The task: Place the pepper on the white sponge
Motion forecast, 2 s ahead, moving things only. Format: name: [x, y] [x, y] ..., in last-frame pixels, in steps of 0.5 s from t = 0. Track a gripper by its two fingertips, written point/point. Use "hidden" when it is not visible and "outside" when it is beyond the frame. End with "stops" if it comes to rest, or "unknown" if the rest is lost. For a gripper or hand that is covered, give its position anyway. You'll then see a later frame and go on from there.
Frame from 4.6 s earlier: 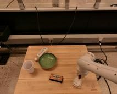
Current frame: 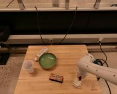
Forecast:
small dark red pepper: [80, 78] [80, 81] [79, 84] [80, 85] [81, 86]
robot's right gripper: [81, 79]/[80, 78] [81, 81]/[80, 81] [83, 85]/[76, 83] [87, 86]/[72, 83] [87, 86]/[72, 83]

